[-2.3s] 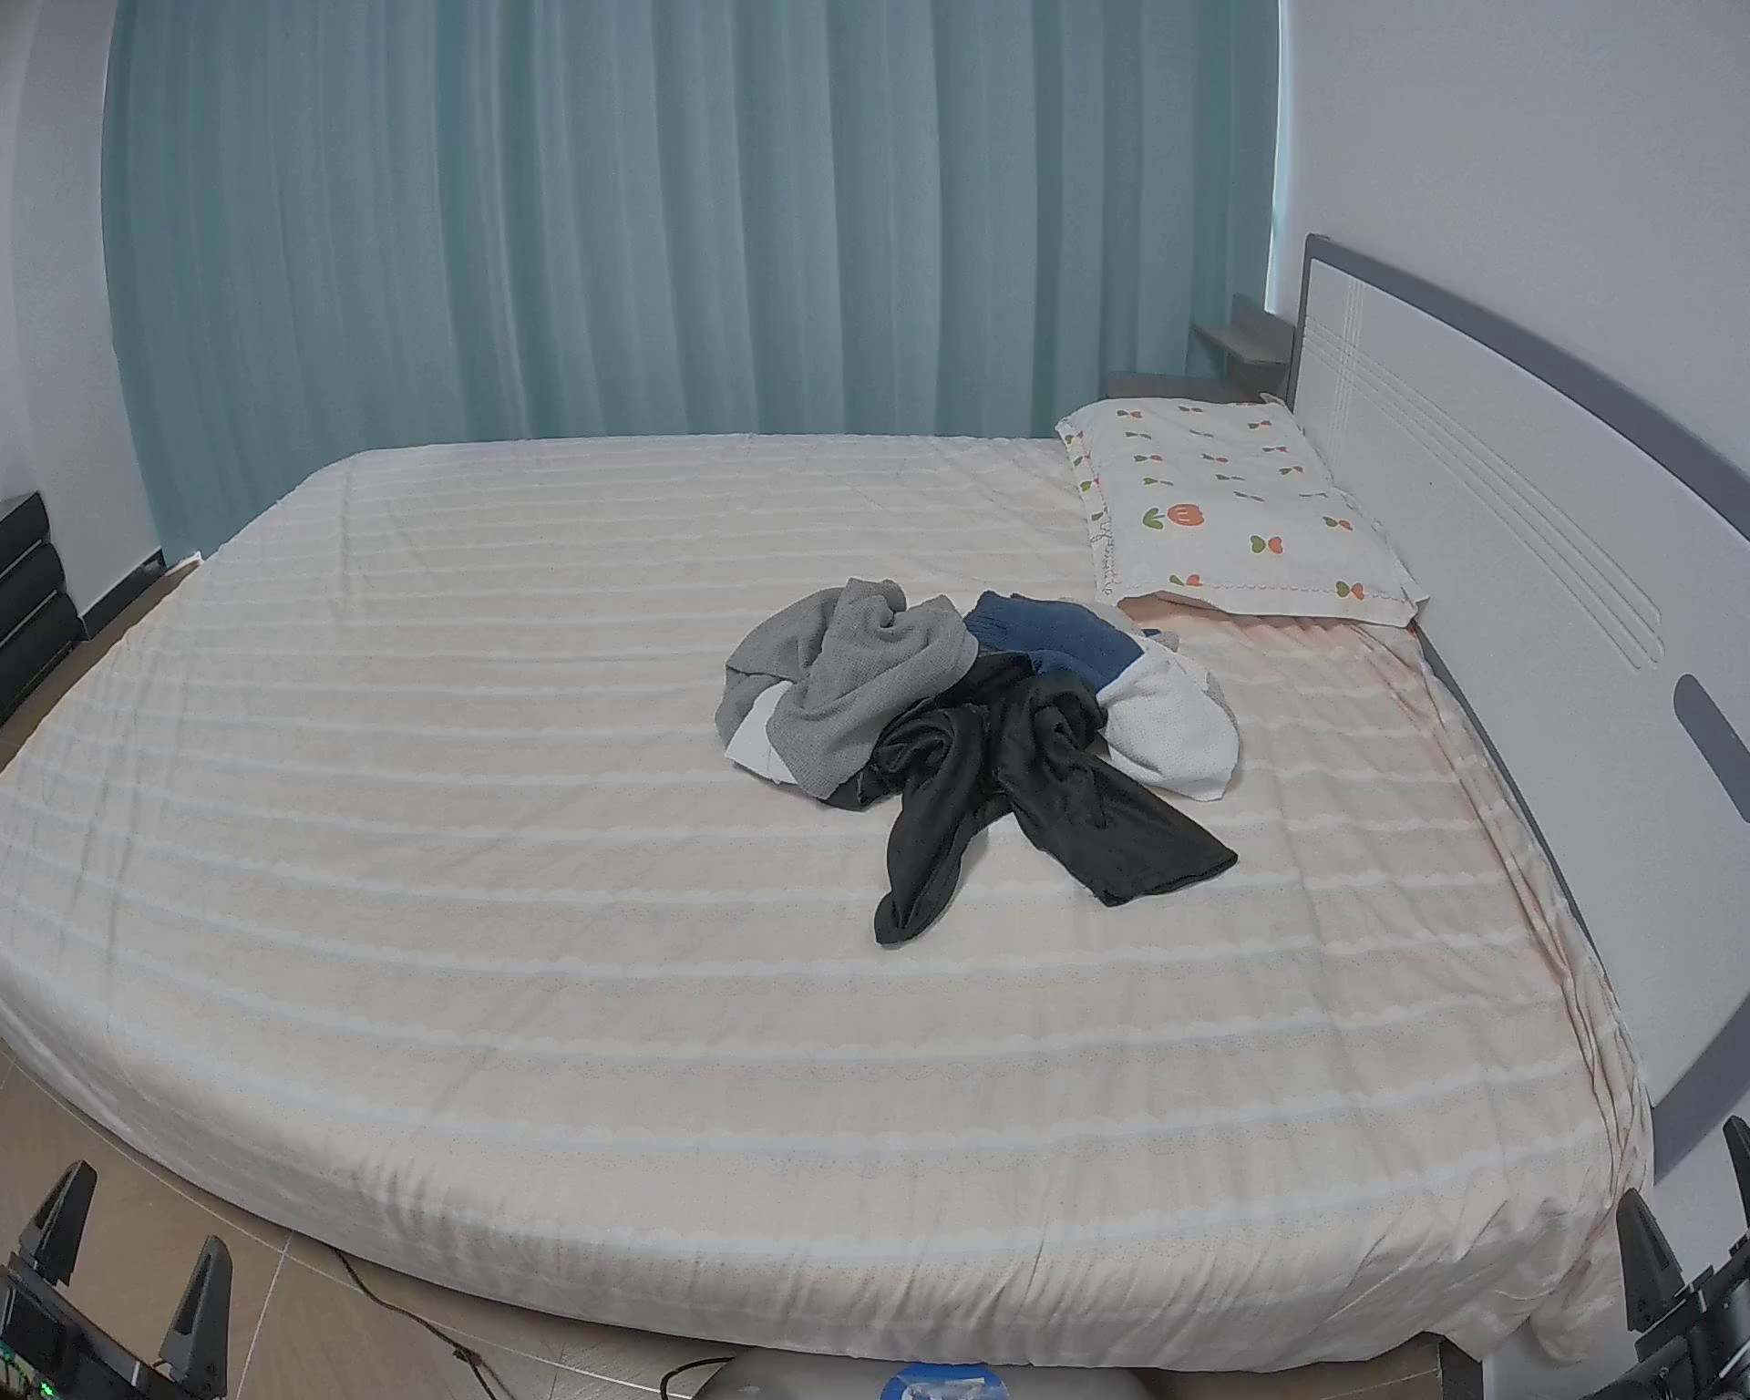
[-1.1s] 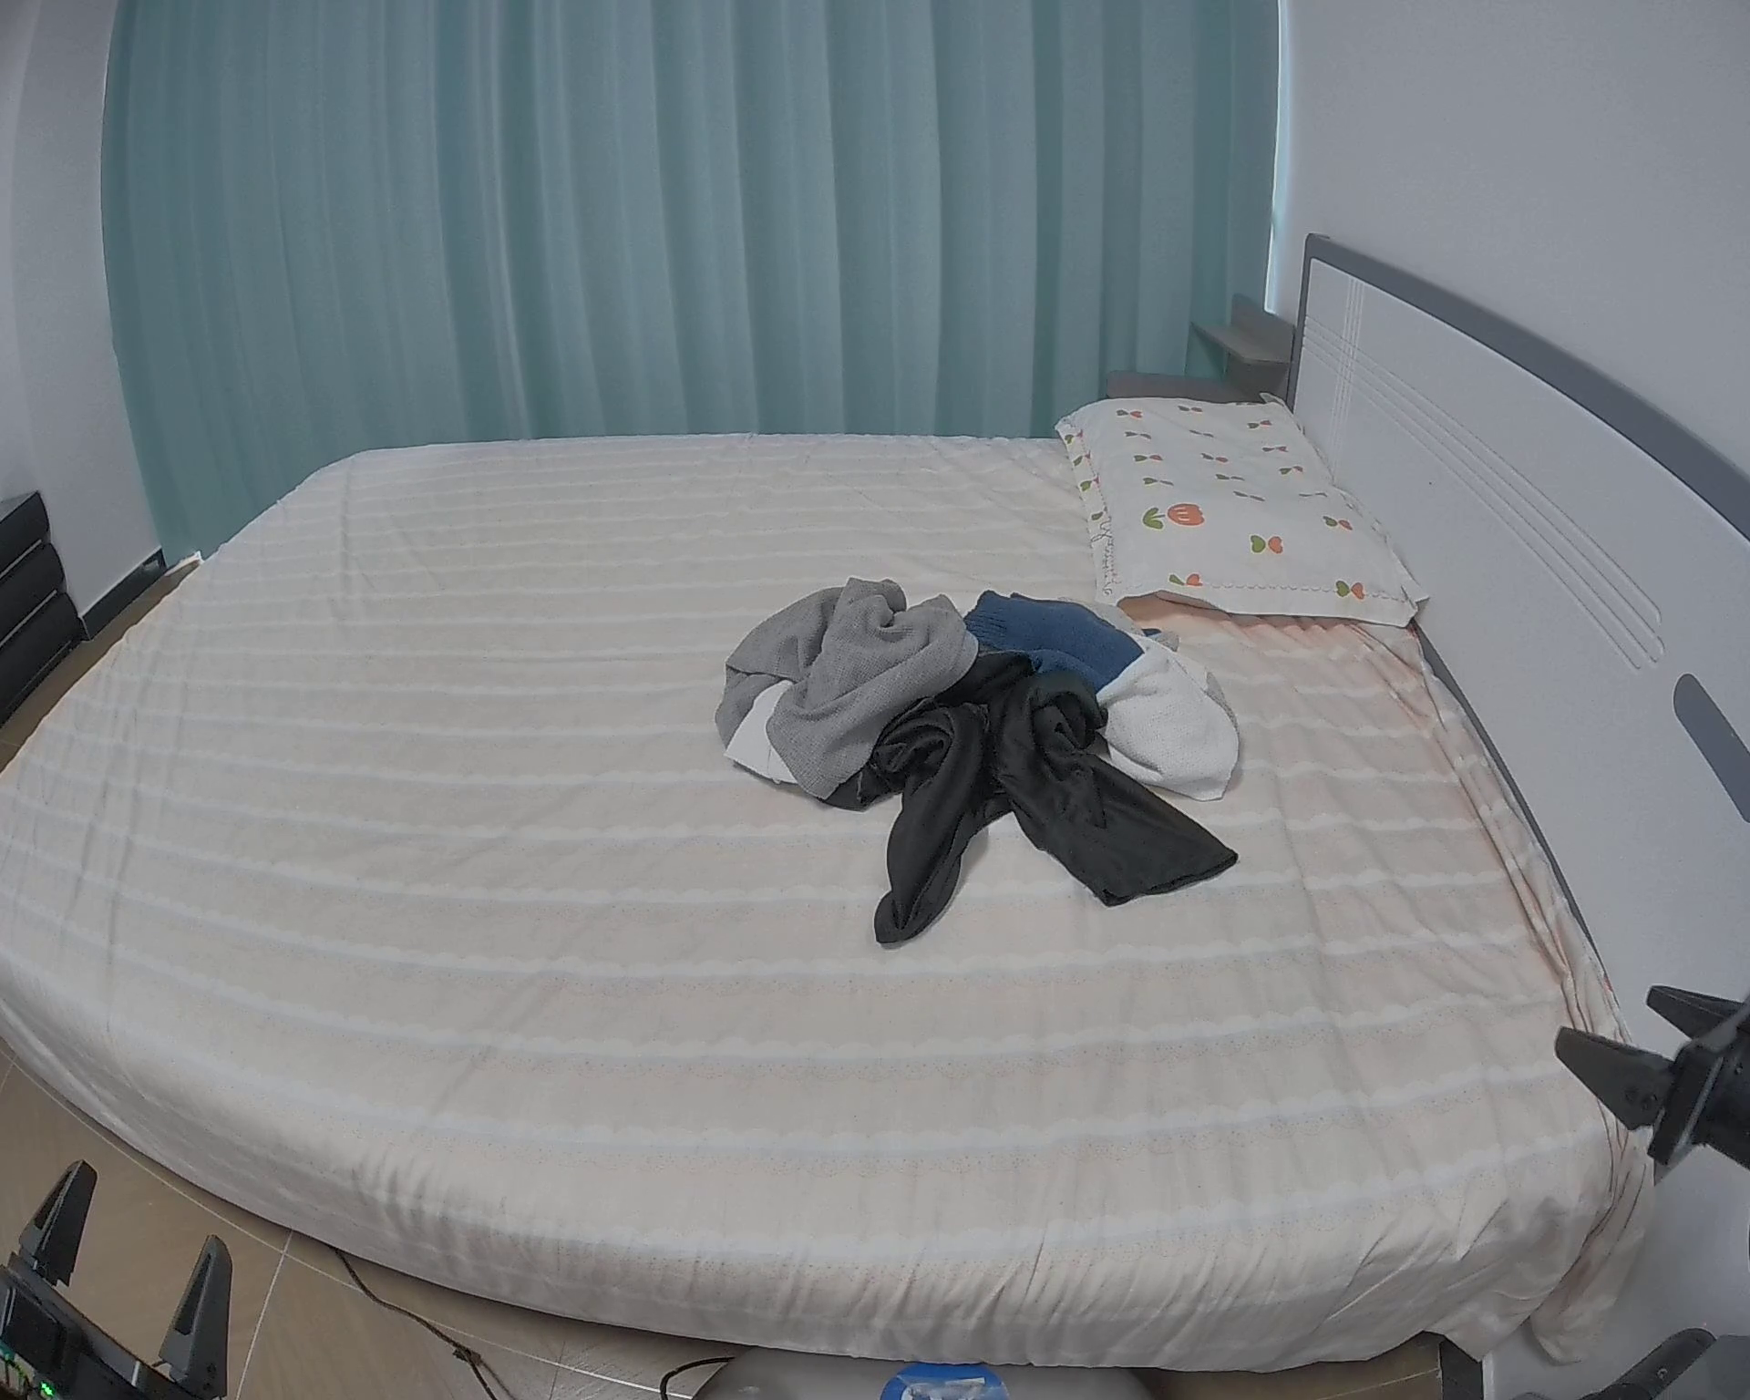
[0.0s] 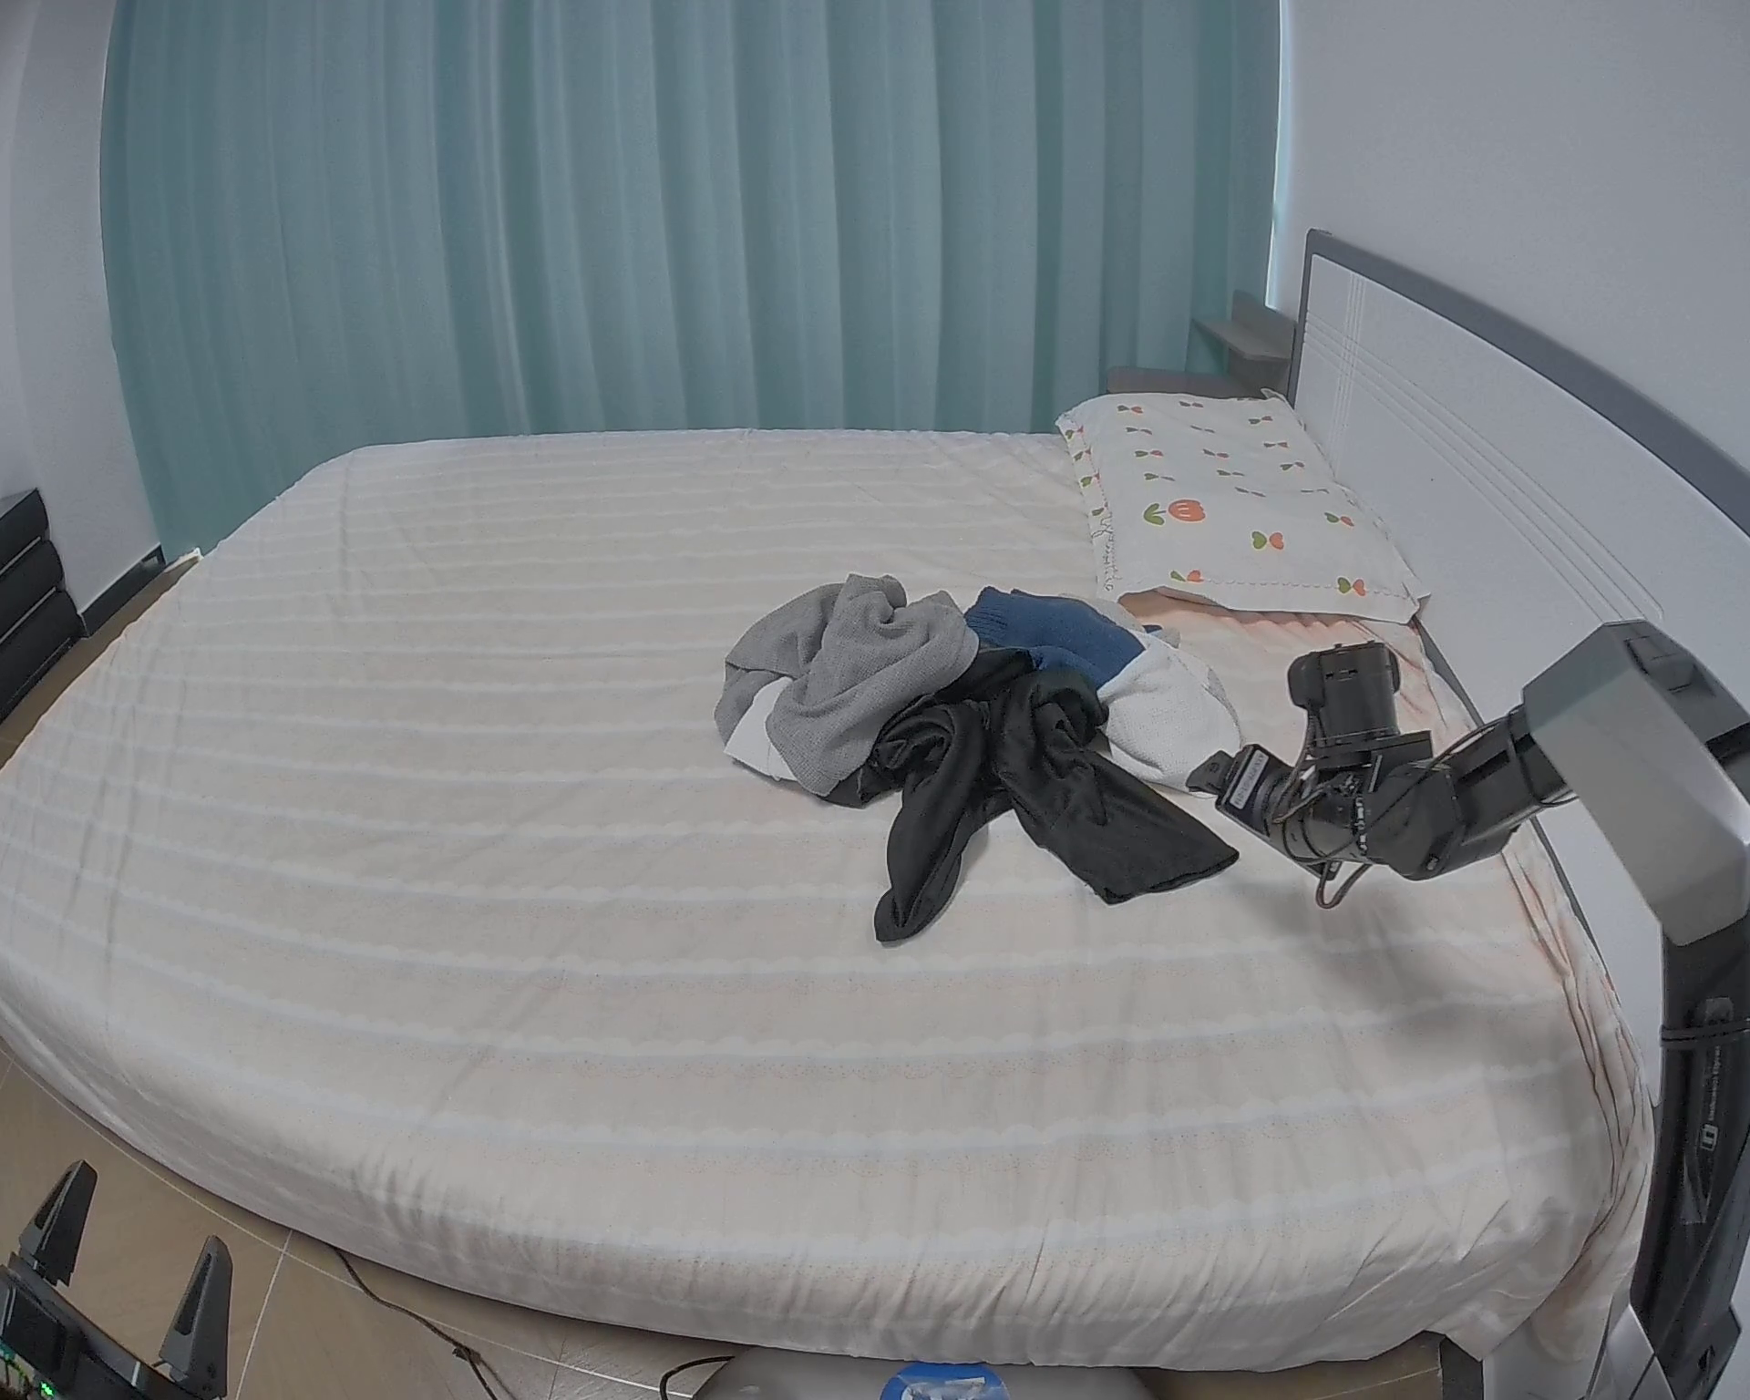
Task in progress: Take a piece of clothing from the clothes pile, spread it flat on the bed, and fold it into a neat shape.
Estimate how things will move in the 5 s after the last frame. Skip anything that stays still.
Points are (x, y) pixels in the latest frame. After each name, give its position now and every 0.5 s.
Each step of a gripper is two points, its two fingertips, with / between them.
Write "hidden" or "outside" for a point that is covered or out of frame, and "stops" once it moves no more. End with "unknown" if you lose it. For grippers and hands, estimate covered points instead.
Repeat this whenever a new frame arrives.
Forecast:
black T-shirt: (1036, 787) (1036, 787) (1036, 787) (1037, 789) (1038, 798) (1055, 819) (1081, 849) (1108, 879) (1118, 891) stops
robot's left gripper: (93, 1169)/(219, 1242) (94, 1169)/(219, 1242) (94, 1169)/(219, 1242) (94, 1169)/(219, 1242) (94, 1169)/(219, 1242) (92, 1168)/(221, 1244) (11, 1077)/(123, 1167) (210, 1023)/(337, 1131) (513, 993)/(655, 1075) (815, 956)/(963, 1011) (877, 953)/(1016, 1002)
robot's right gripper: (1190, 777)/(1278, 839) (1147, 815)/(1228, 877) (1127, 807)/(1203, 871) (1163, 851)/(1168, 856) (1188, 880)/(1193, 885) (1233, 864)/(1239, 868) (1298, 796)/(1302, 801) (1276, 762)/(1280, 767) (1243, 793)/(1248, 797) (1254, 782)/(1258, 786) (1245, 741)/(1249, 745)

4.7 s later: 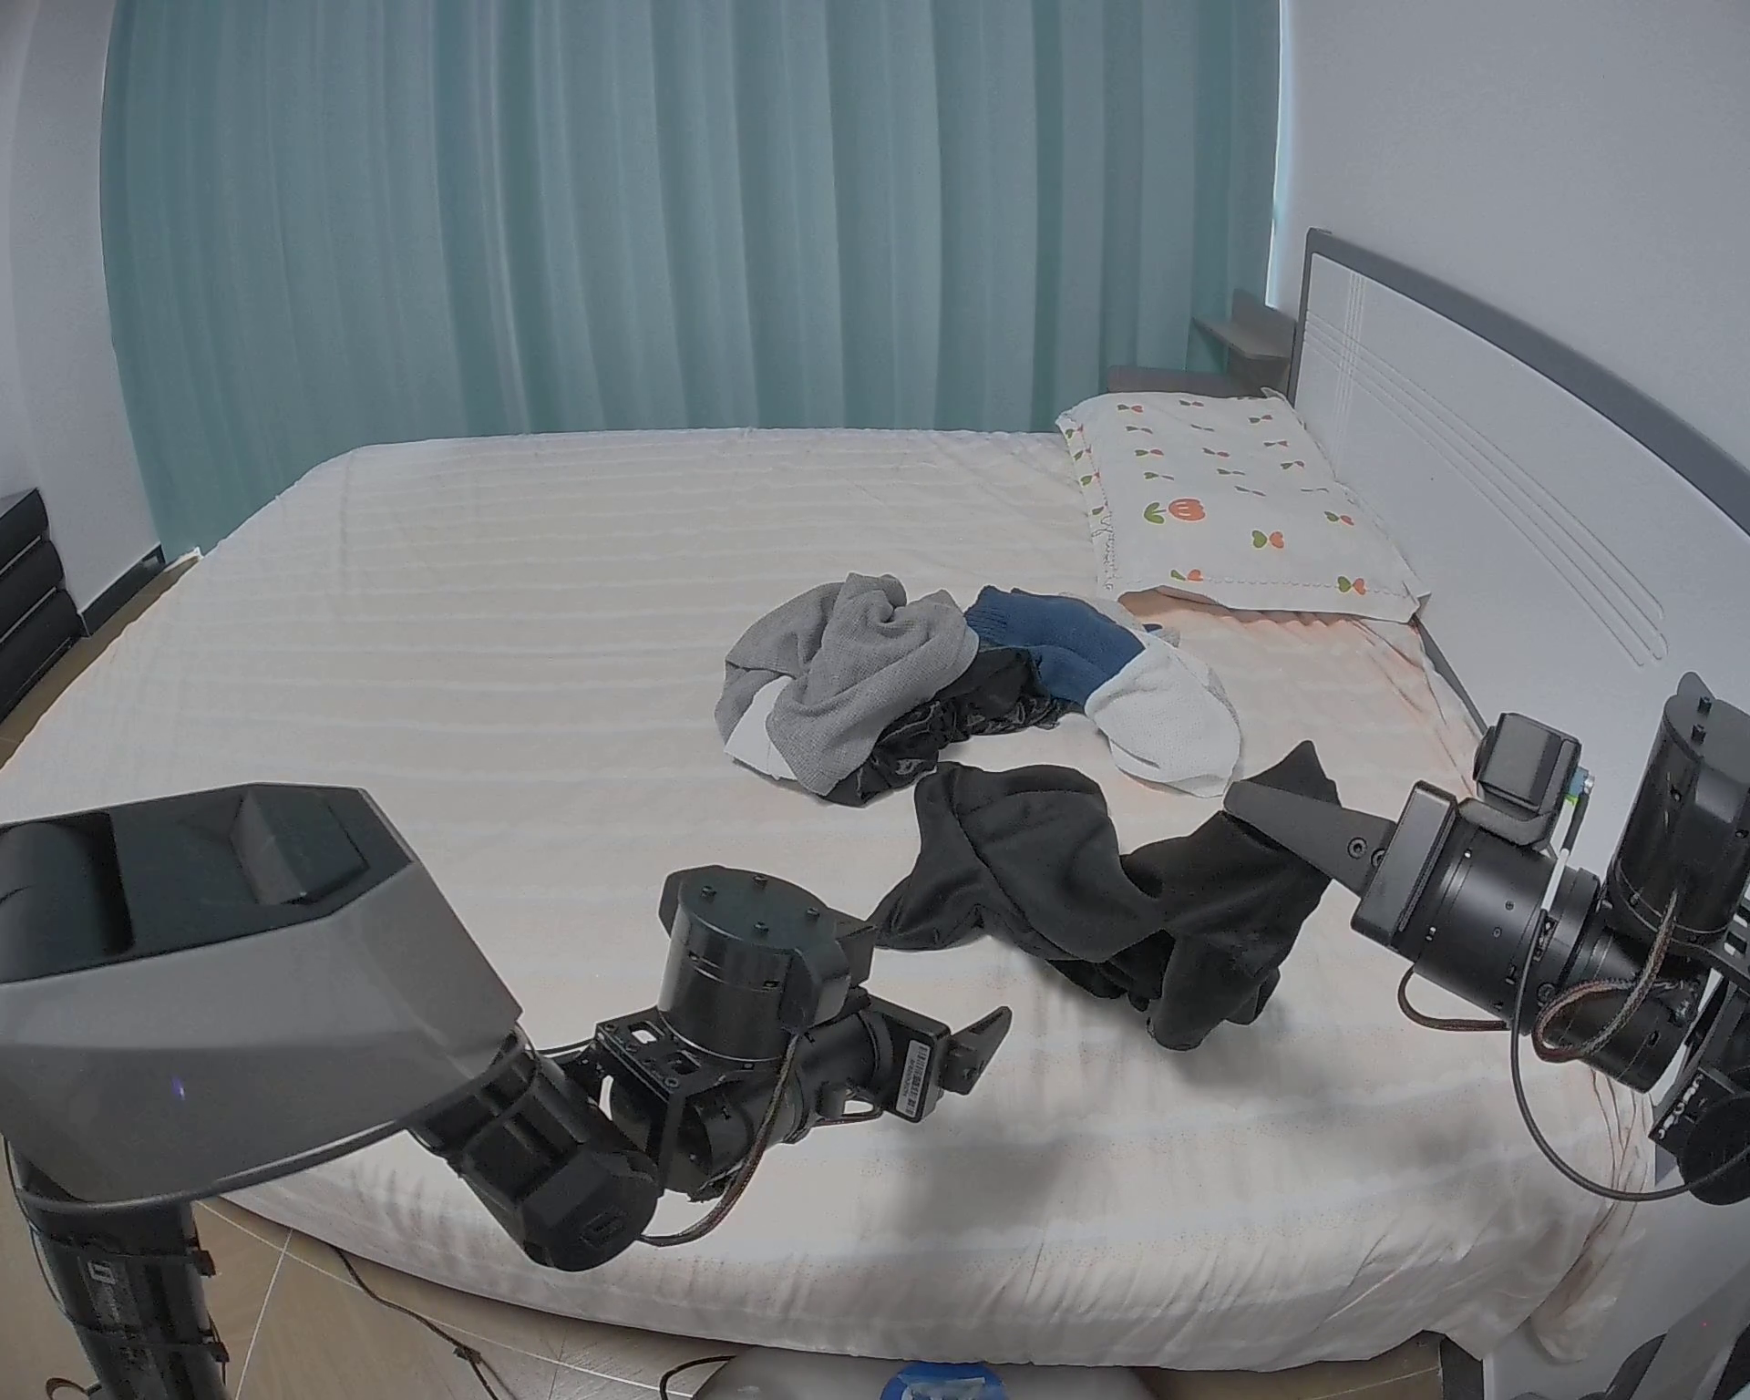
black T-shirt: (1118, 891) (1135, 891) (1148, 861) (1158, 839) (1155, 867) (1102, 921) (1107, 834) (1066, 927) (1043, 939) (1040, 945) (1062, 944)
robot's left gripper: (856, 962)/(1000, 1016) (886, 953)/(1022, 1000) (878, 959)/(1009, 993) (897, 940)/(1014, 957) (918, 973)/(925, 974) (878, 820)/(887, 818) (783, 704)/(792, 700) (775, 851)/(783, 846) (771, 914)/(779, 909) (776, 900)/(783, 895) (759, 882)/(766, 876)
robot's right gripper: (1244, 771)/(1248, 775) (1249, 712)/(1253, 716) (1226, 596)/(1230, 602) (1225, 537)/(1229, 545) (1252, 558)/(1256, 564) (1196, 602)/(1201, 608) (1270, 484)/(1275, 491) (1268, 680)/(1273, 686) (1265, 754)/(1270, 759) (1263, 765)/(1269, 770) (1291, 724)/(1297, 730)

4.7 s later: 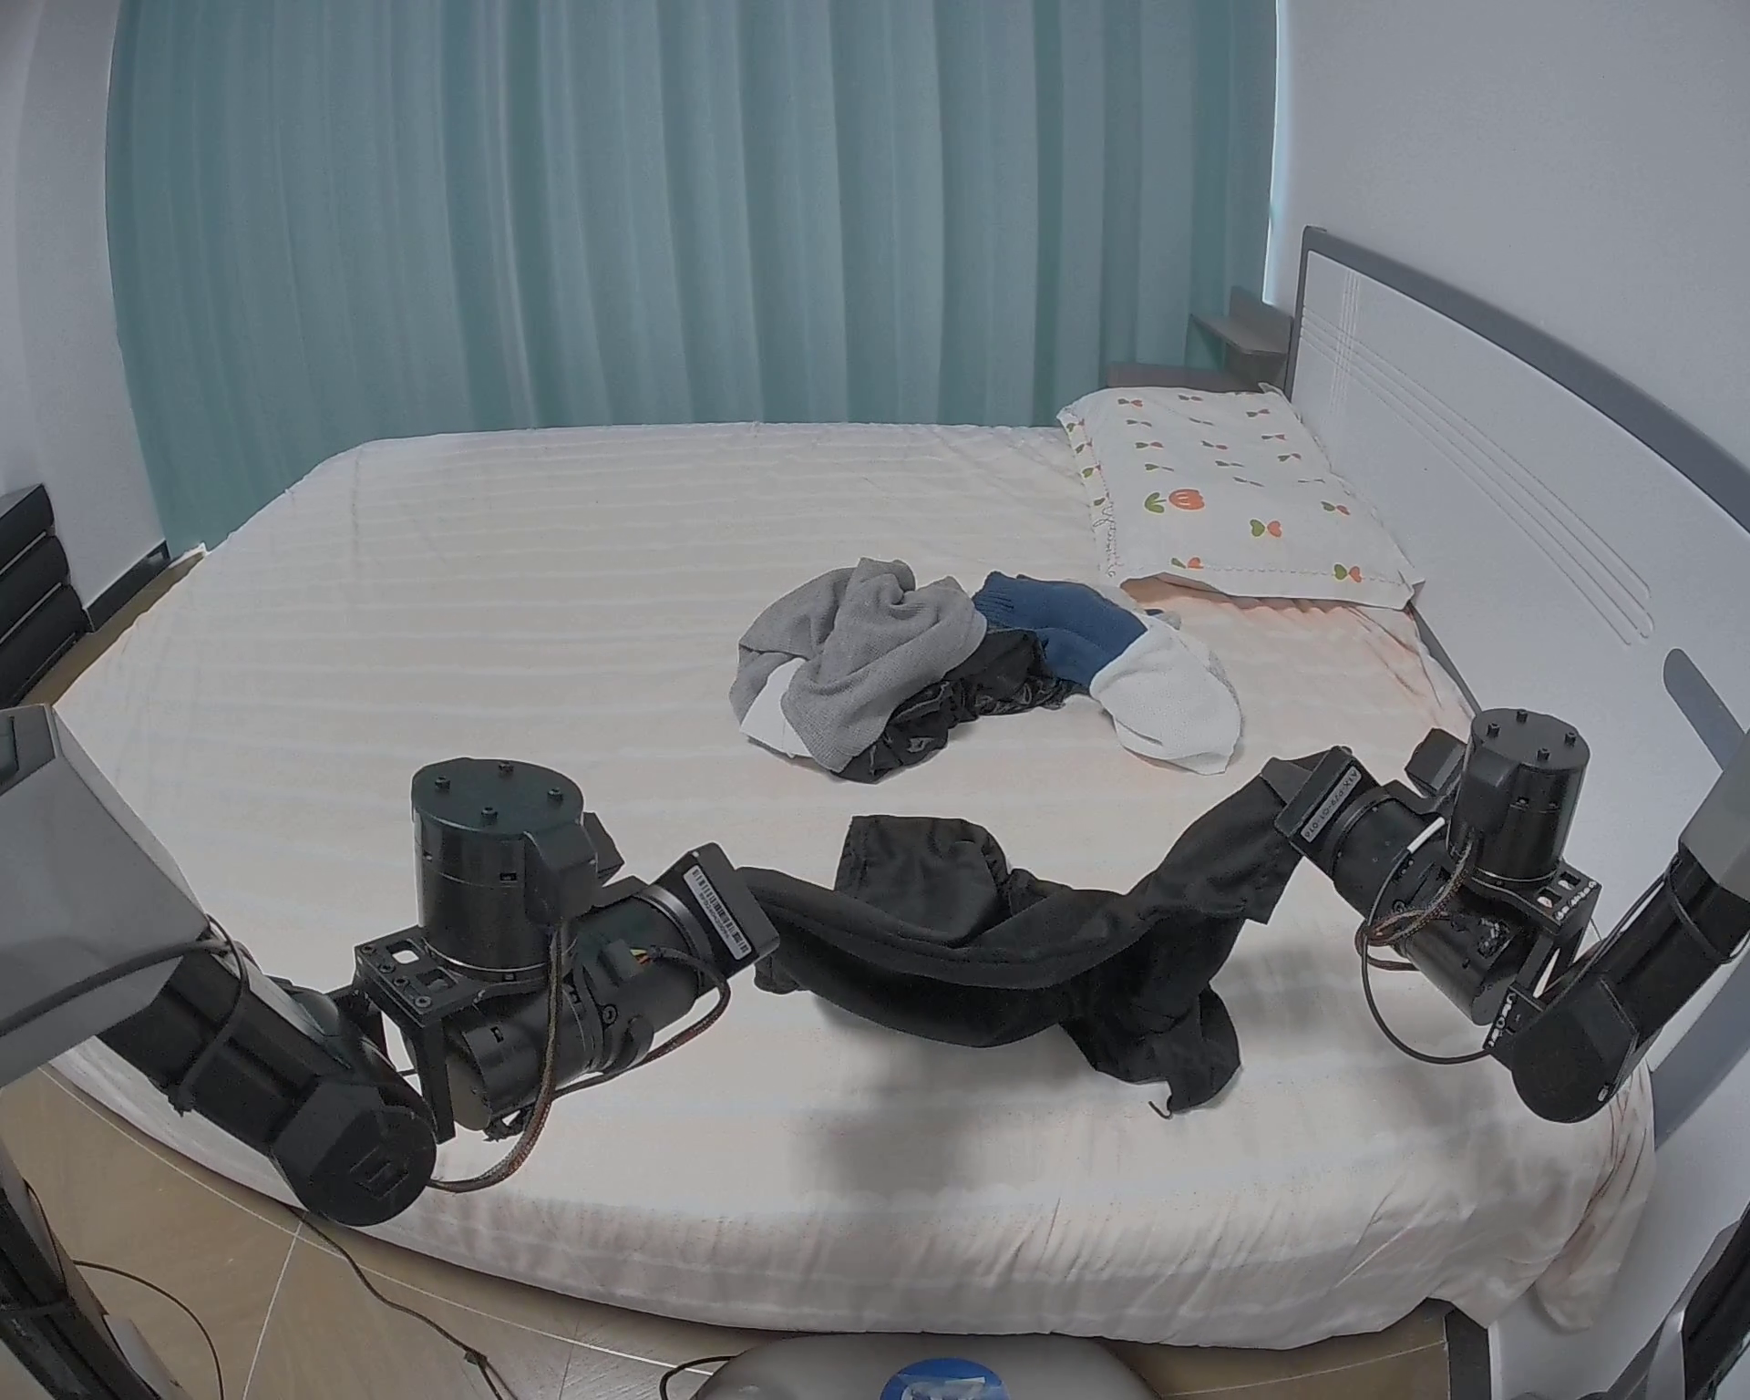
black T-shirt: (1045, 946) (1074, 942) (1104, 939) (1120, 932) (1132, 924) (1132, 925) (1131, 932) (1136, 940) (1152, 937) (1129, 837) (1079, 712)
robot's left gripper: (771, 895)/(778, 889) (753, 876)/(760, 871) (736, 853)/(743, 848) (728, 843)/(735, 837) (723, 840)/(730, 833) (723, 840)/(730, 834) (722, 840)/(729, 834) (764, 875)/(772, 869) (750, 912)/(759, 908) (689, 700)/(698, 693) (711, 513)/(717, 503)
robot's right gripper: (1281, 754)/(1287, 759) (1297, 711)/(1302, 717) (1290, 711)/(1295, 717) (1295, 685)/(1300, 691) (1298, 664)/(1303, 671) (1295, 664)/(1299, 671) (1280, 674)/(1284, 681) (1284, 713)/(1289, 720) (1378, 696)/(1382, 703) (1568, 316)/(1570, 328) (1514, 195)/(1518, 205)

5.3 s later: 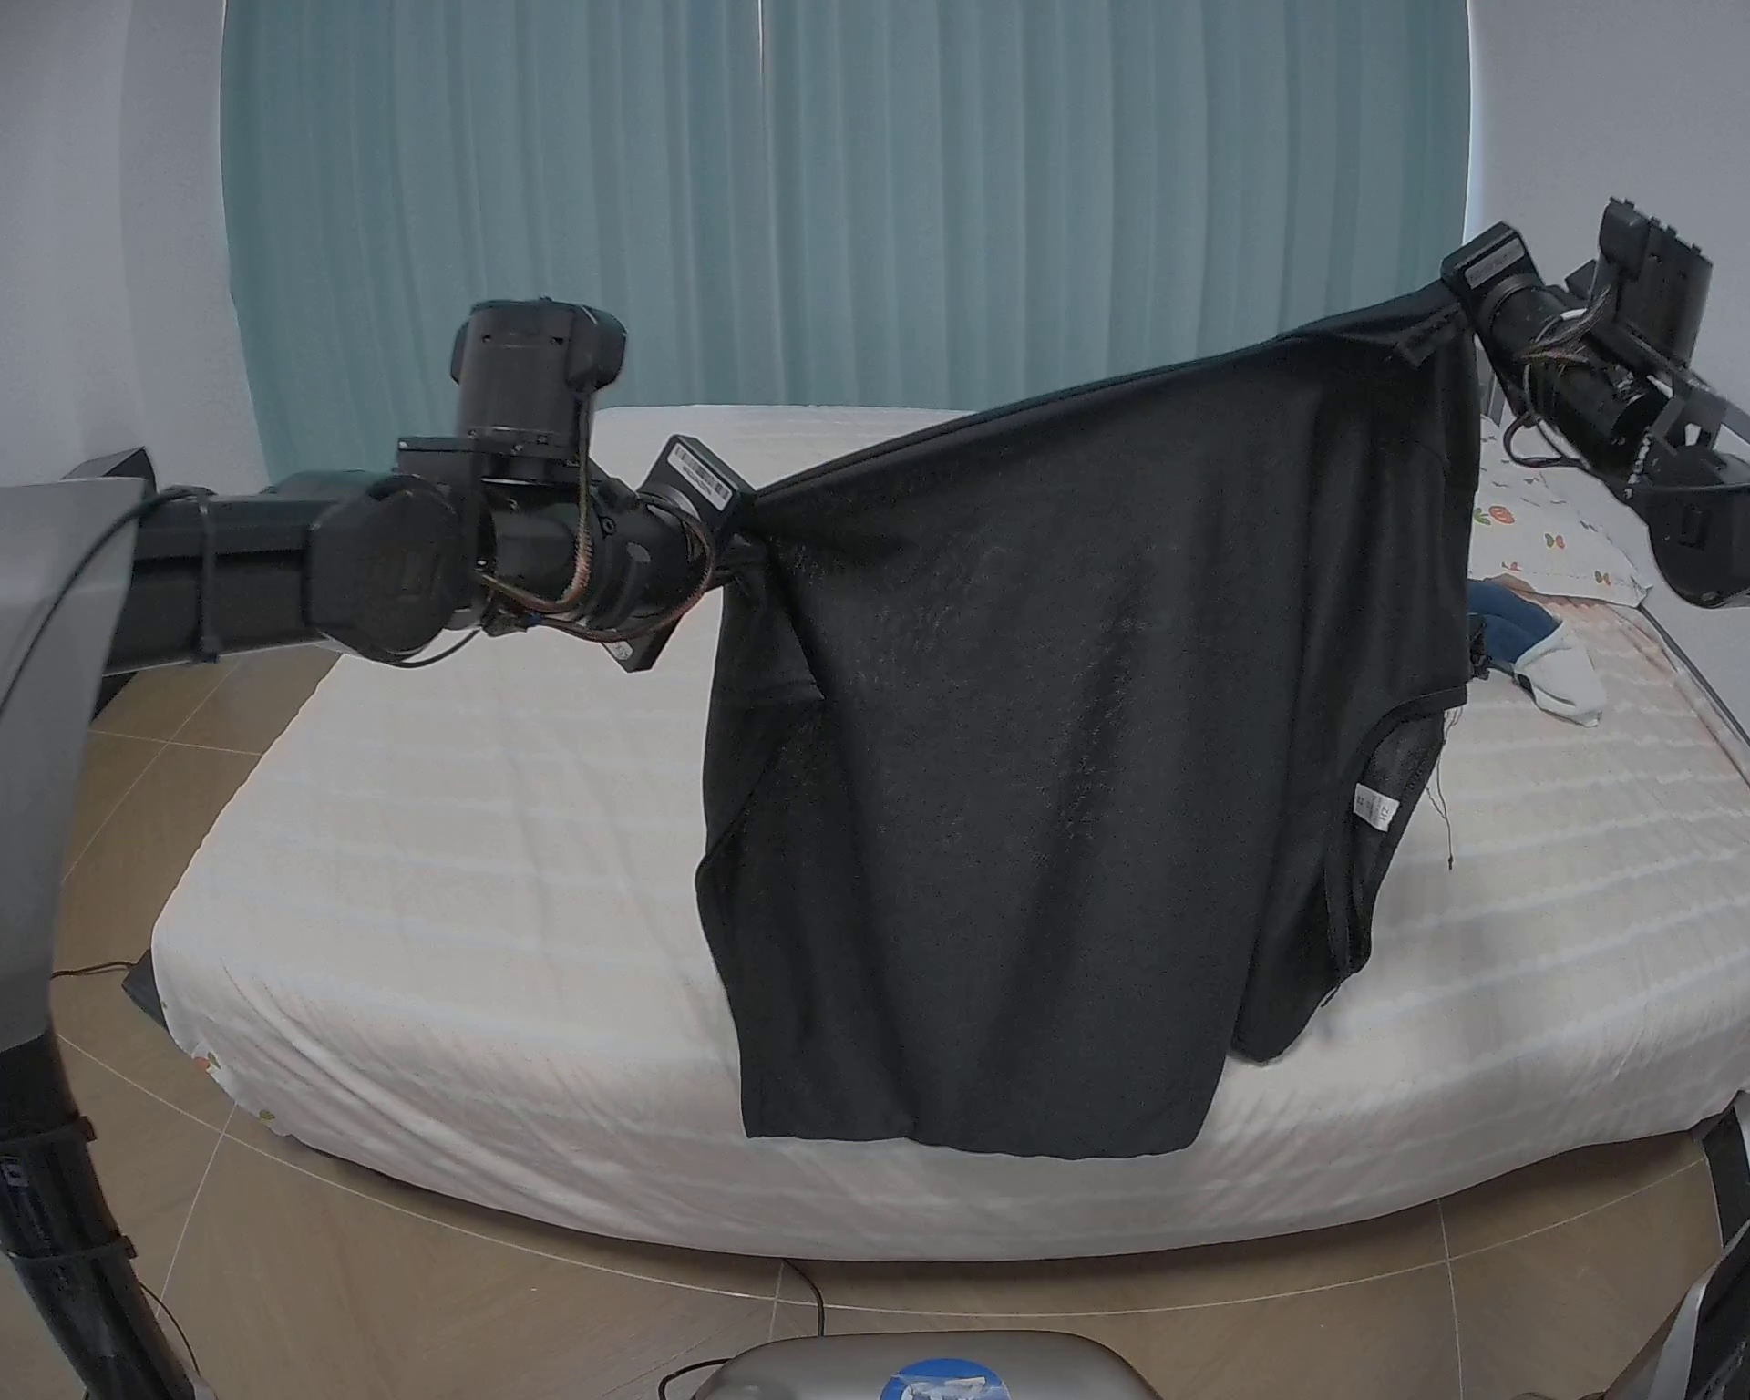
black T-shirt: (1077, 746) (1043, 858) (1038, 955) (1029, 1011) (1022, 1008) (1014, 1009) (1014, 1012) (1014, 1012) (1010, 987) (1006, 962) (978, 961)
robot's left gripper: (749, 578)/(754, 569) (789, 645)/(795, 638) (830, 713)/(835, 706) (800, 831)/(876, 747) (703, 854)/(787, 785) (638, 883)/(722, 820) (656, 902)/(742, 830) (629, 931)/(718, 850) (633, 1052)/(722, 966) (677, 1106)/(768, 1018) (681, 1103)/(771, 1014)
robot's right gripper: (1453, 285)/(1458, 293) (1375, 436)/(1379, 443) (1326, 592)/(1330, 597) (1257, 700)/(1312, 760) (1279, 704)/(1344, 782) (1299, 683)/(1351, 765) (1295, 812)/(1349, 892) (1325, 874)/(1381, 954) (1341, 965)/(1395, 1043) (1328, 1015)/(1383, 1090) (1305, 1027)/(1362, 1099)

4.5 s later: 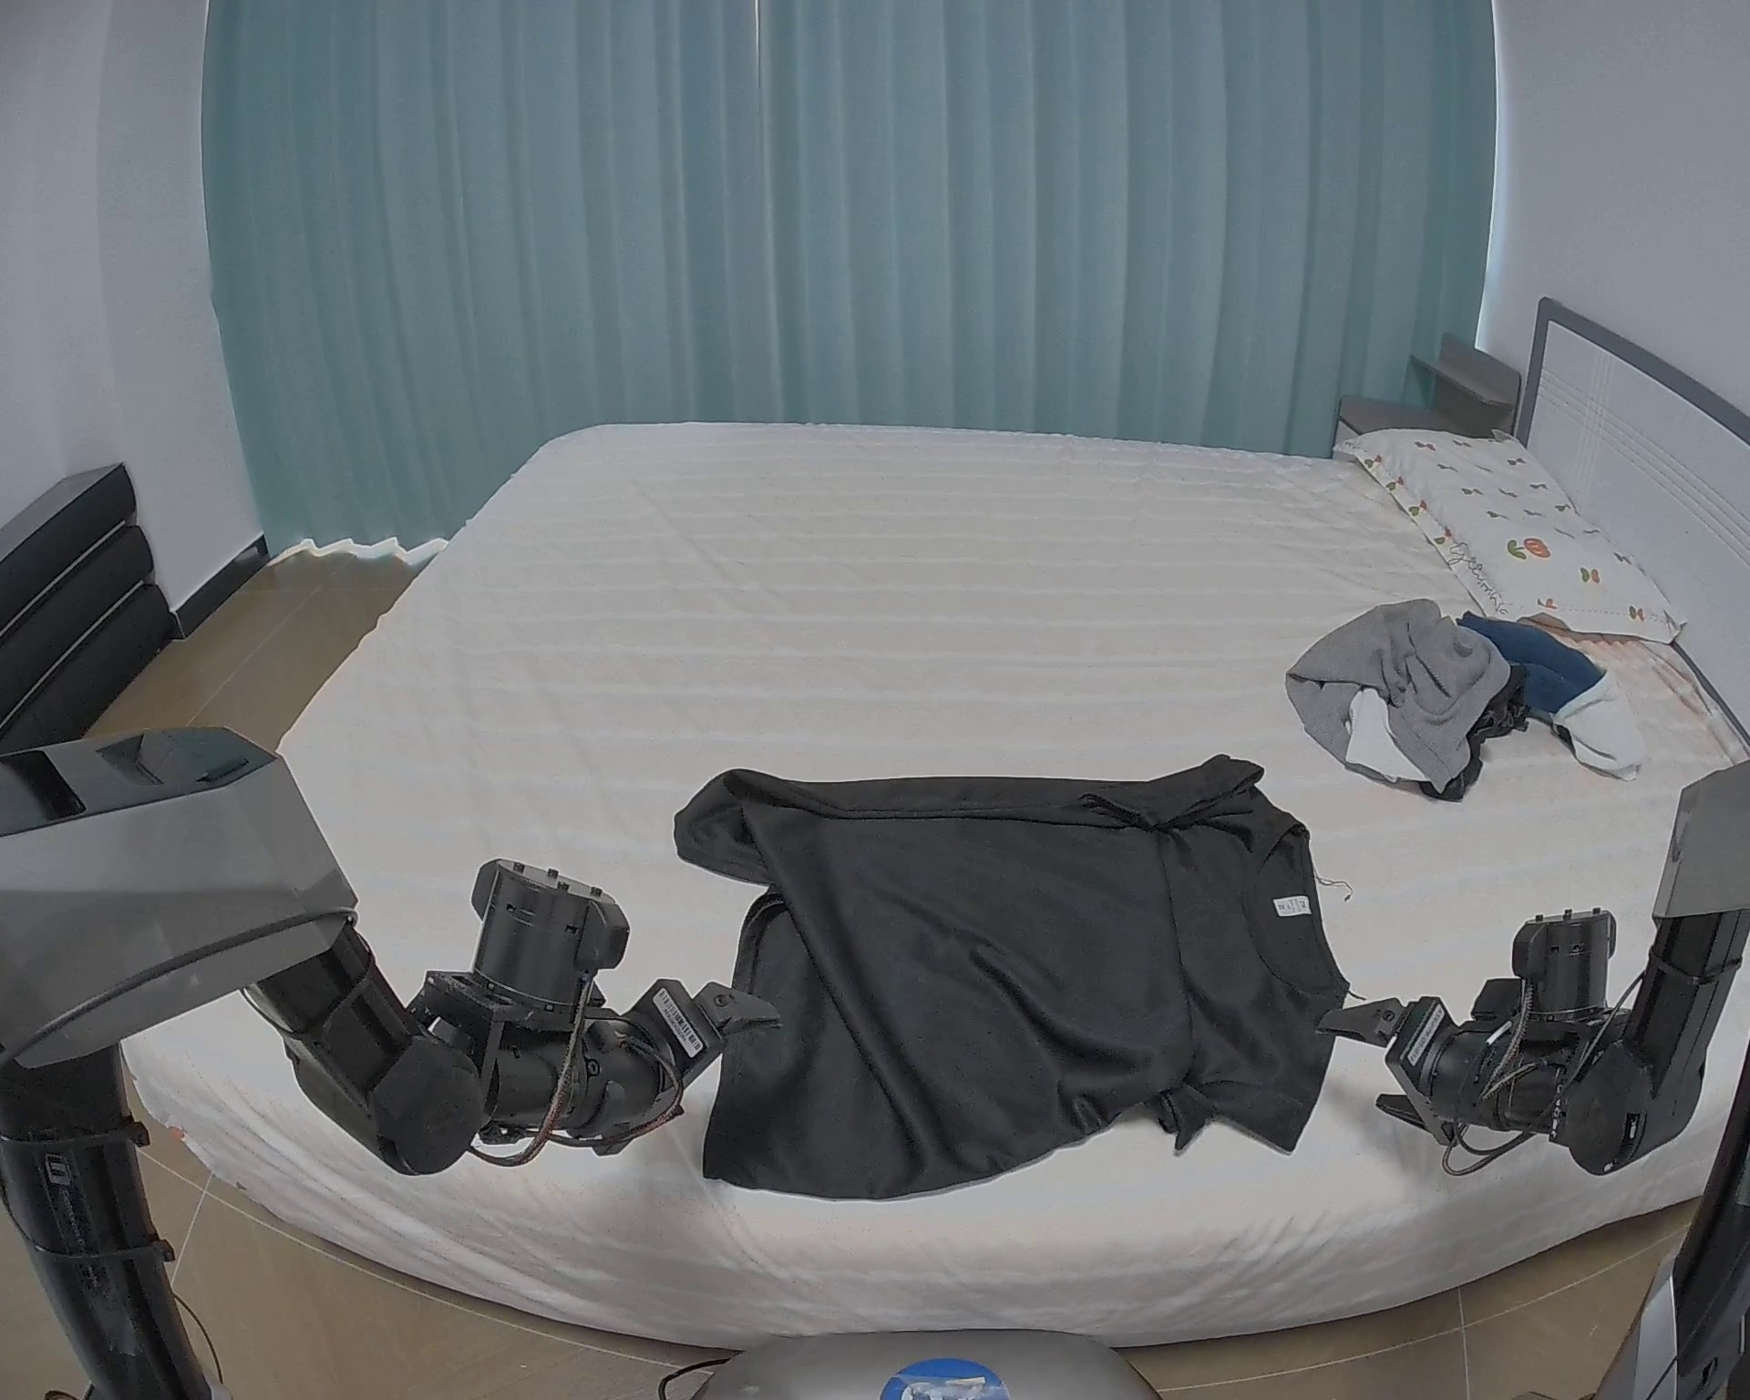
black T-shirt: (1006, 962) (978, 961) (949, 960) (949, 965) (949, 965) (952, 960) (954, 954) (956, 946) stops
robot's left gripper: (677, 1106)/(768, 1018) (681, 1103)/(771, 1014) (620, 1129)/(727, 1066) (598, 1154)/(713, 1106) (621, 1161)/(731, 1120) (640, 1151)/(647, 1149) (535, 1083)/(541, 1080) (527, 1011)/(532, 1006) (517, 995)/(522, 991) (515, 1013)/(519, 1008) (516, 1019)/(520, 1014)
robot's right gripper: (1328, 1015)/(1383, 1090) (1305, 1027)/(1362, 1099) (1282, 1031)/(1338, 1101) (1265, 1067)/(1324, 1131) (1263, 1067)/(1323, 1132) (1243, 1060)/(1305, 1123) (1220, 1014)/(1288, 1078) (1263, 926)/(1267, 930) (1256, 844)/(1259, 848) (1233, 856)/(1293, 926) (1224, 987)/(1298, 1039)

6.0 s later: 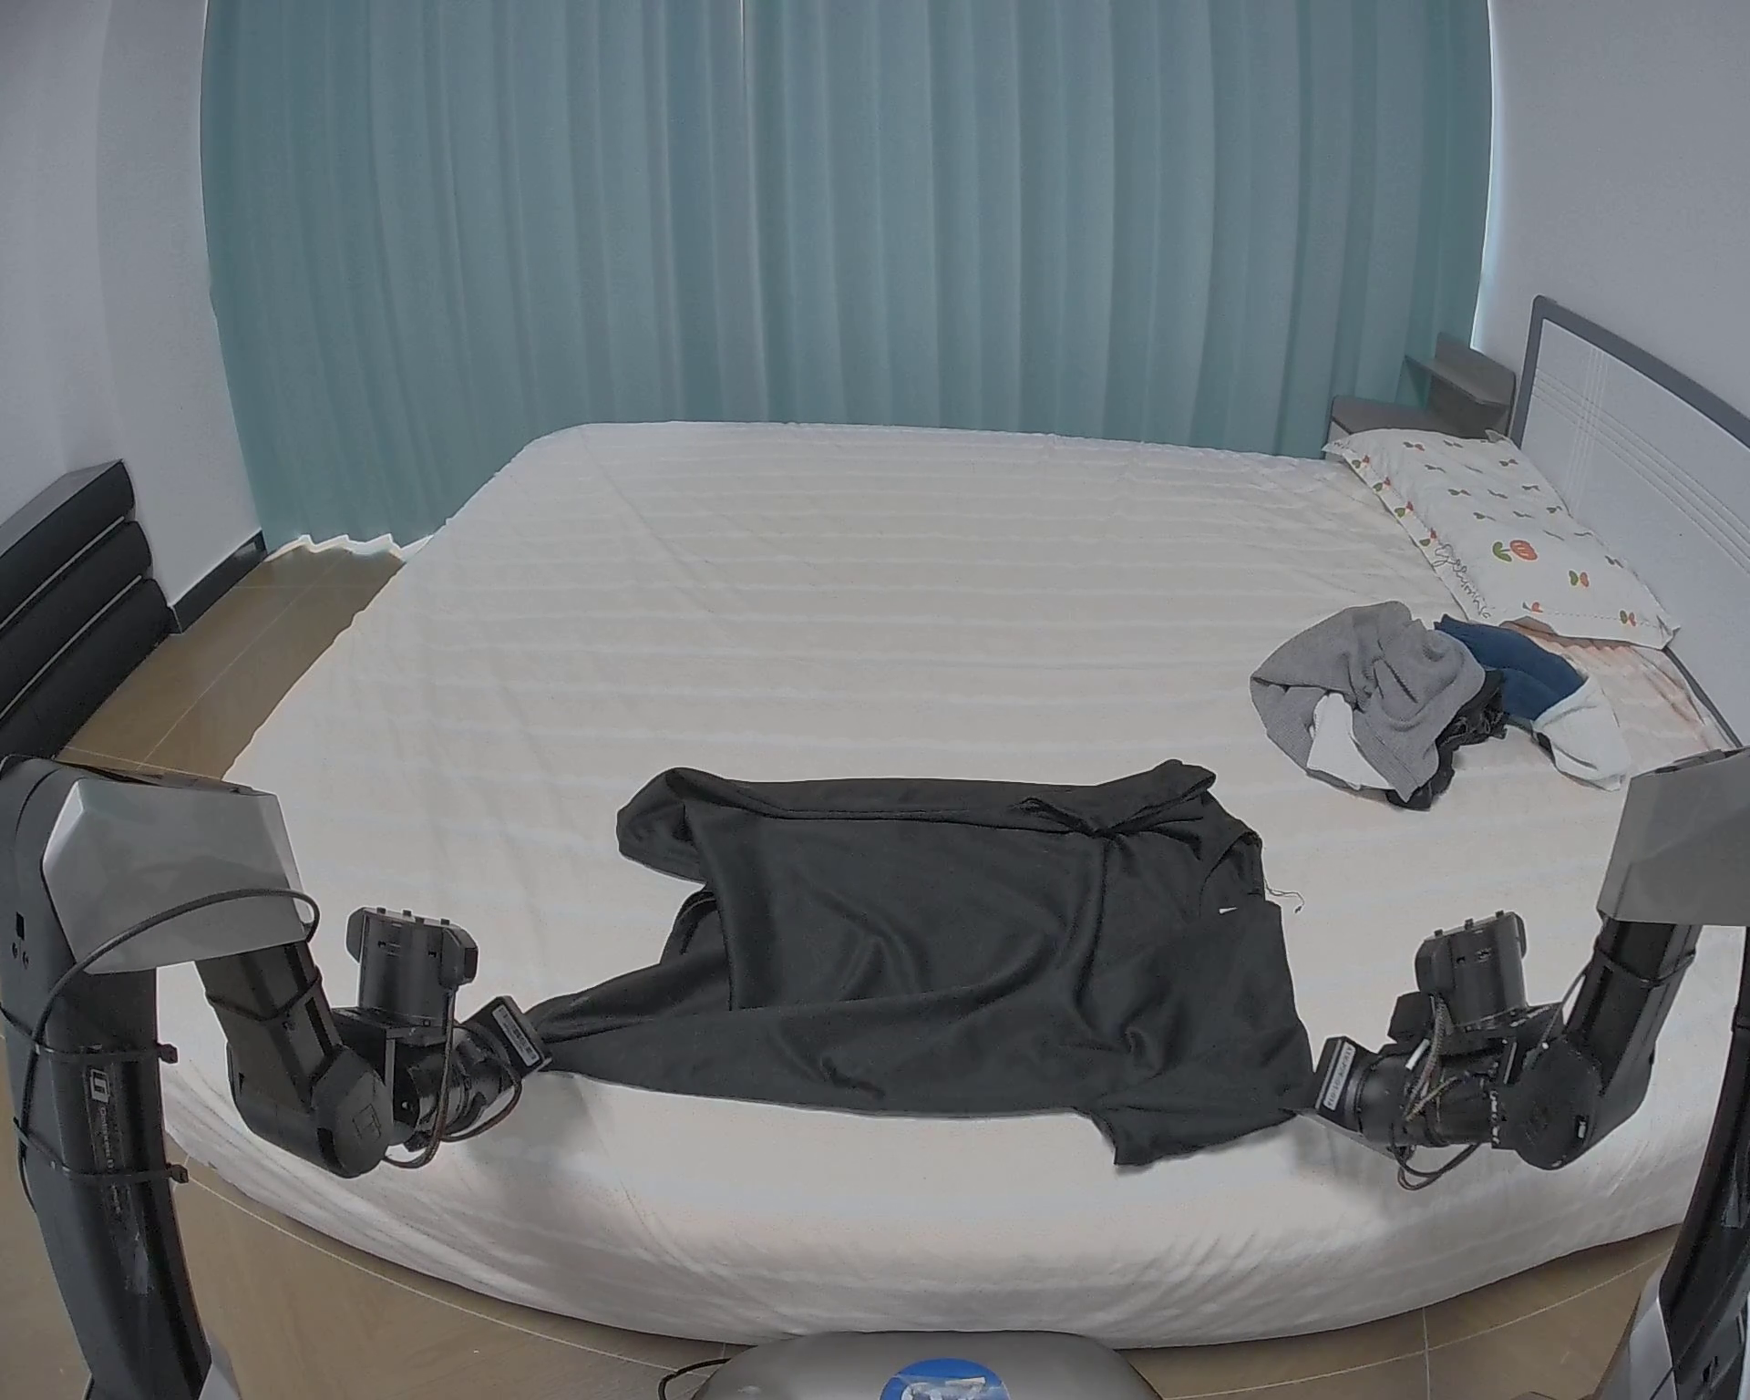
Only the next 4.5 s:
black T-shirt: (962, 957) (964, 996) (965, 1015) (973, 1017) (985, 1017) (996, 1026) (998, 1069) stops
robot's left gripper: (518, 1065)/(524, 1062) (528, 1174)/(535, 1172) (521, 1188)/(560, 1182) (498, 1119)/(605, 1079) (501, 1075)/(595, 1011) (516, 1071)/(606, 1000) (543, 1061)/(631, 986) (583, 960)/(666, 883) (605, 895)/(693, 834) (627, 895)/(711, 839)
robot's right gripper: (1298, 1099)/(1302, 1101) (1356, 1189)/(1361, 1191) (1327, 1202)/(1373, 1214) (1310, 1047)/(1356, 1127) (1319, 1008)/(1346, 1102) (1313, 1036)/(1341, 1129) stops

